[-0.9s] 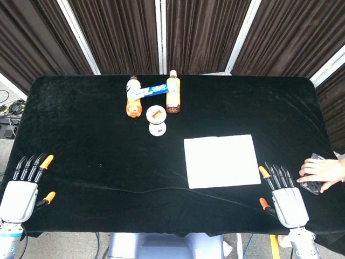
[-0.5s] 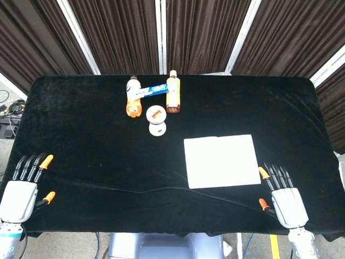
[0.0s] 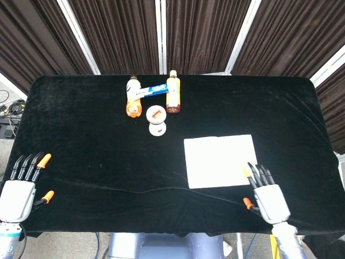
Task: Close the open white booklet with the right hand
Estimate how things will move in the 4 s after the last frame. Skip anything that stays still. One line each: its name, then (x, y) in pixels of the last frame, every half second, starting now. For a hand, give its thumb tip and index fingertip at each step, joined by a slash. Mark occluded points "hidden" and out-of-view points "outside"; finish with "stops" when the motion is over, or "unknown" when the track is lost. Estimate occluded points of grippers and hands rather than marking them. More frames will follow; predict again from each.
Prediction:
white booklet: (222, 161) (222, 161) (222, 161) (222, 161) (222, 161) (223, 158) (228, 153) (237, 153) (238, 156)
right robot hand: (245, 199)/(244, 168) (215, 193)/(213, 161) (208, 192)/(207, 161) (204, 191)/(202, 160) (202, 188)/(201, 158) (201, 182)/(200, 156) (210, 171)/(210, 148) (234, 169)/(241, 142) (253, 178)/(259, 147)

